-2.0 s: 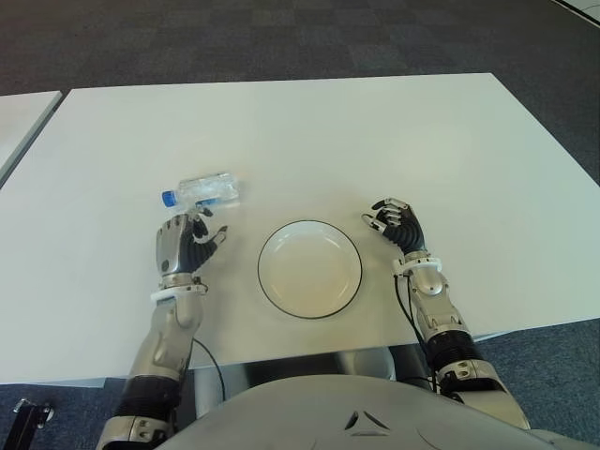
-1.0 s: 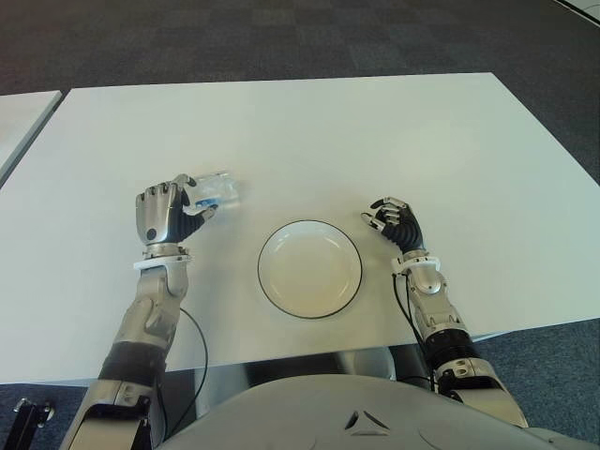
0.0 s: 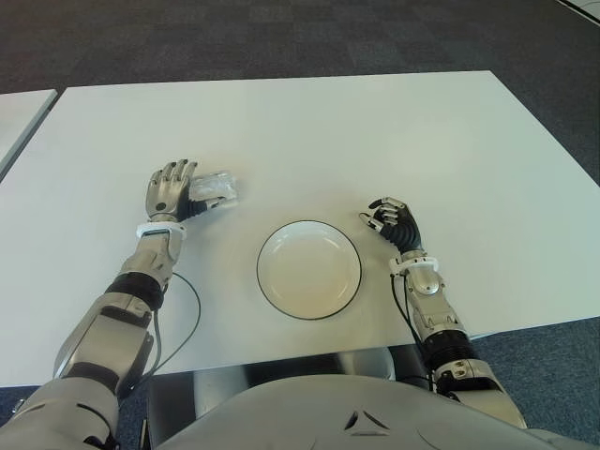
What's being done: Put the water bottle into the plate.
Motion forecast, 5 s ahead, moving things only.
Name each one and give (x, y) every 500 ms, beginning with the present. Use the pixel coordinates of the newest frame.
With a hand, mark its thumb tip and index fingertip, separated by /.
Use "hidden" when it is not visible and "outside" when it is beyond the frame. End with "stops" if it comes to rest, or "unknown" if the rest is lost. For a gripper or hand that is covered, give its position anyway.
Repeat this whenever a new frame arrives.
clear water bottle with blue cap: (203, 191) (205, 188) (209, 186) (215, 185) (216, 186) (217, 187) (217, 189) (217, 189) (215, 188) (209, 184) (214, 168)
left robot hand: (225, 198)/(196, 163) (229, 195)/(201, 162) (236, 196)/(208, 162) (237, 199)/(216, 164) (235, 202)/(217, 167) (235, 203)/(214, 172) (236, 204)/(213, 174) (236, 204)/(214, 174) (235, 200)/(210, 173) (232, 195)/(204, 175) (236, 183)/(205, 157)
right robot hand: (359, 215)/(368, 206) (360, 215)/(370, 207) (361, 216)/(370, 207) (361, 217)/(370, 209) (362, 217)/(371, 210) (364, 217)/(373, 210) (365, 217)/(374, 210) (366, 217)/(375, 210) (368, 214)/(378, 208) stops

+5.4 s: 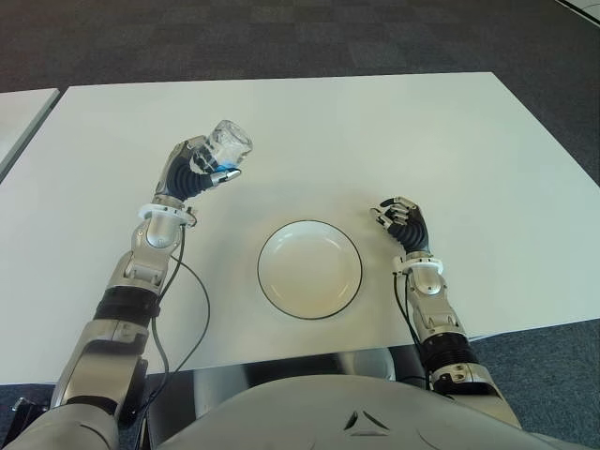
clear water bottle with blue cap: (218, 153) (238, 156) (264, 169) (297, 206) (313, 231) (315, 240) (316, 249) (317, 256) (315, 258) (313, 261) (312, 263)
left robot hand: (240, 172)/(207, 140) (262, 179)/(228, 137) (289, 195)/(262, 143) (315, 232)/(304, 182) (326, 257)/(324, 209) (326, 264)/(325, 217) (326, 271)/(327, 226) (325, 277)/(328, 233) (324, 278)/(326, 235) (322, 283)/(330, 235) (322, 286)/(335, 233)

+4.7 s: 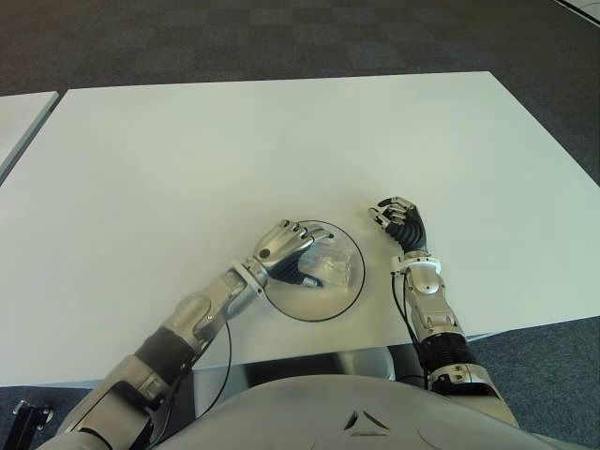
left robot hand: (322, 285)/(333, 235) (322, 286)/(336, 232) (322, 287)/(339, 228) (326, 285)/(340, 222) (331, 282)/(341, 216) (332, 281)/(340, 215) (333, 280)/(341, 213) (312, 258)/(305, 193) (286, 231)/(259, 168) (244, 215)/(204, 173) (225, 217)/(187, 192)

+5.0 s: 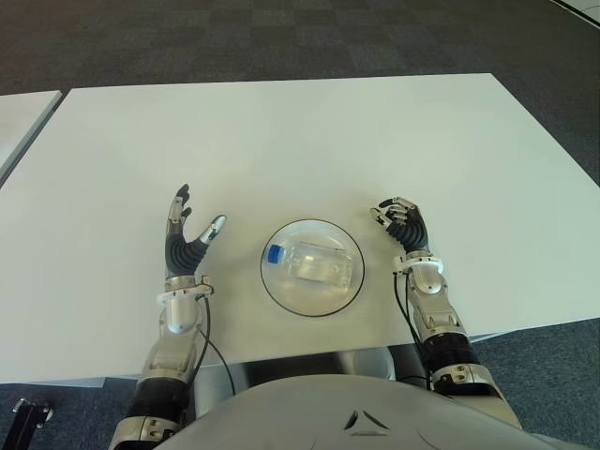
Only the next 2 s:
left robot hand: (225, 217)/(187, 192) (219, 215)/(195, 200) (212, 214)/(202, 208) (217, 217)/(210, 212) (223, 220)/(216, 215)

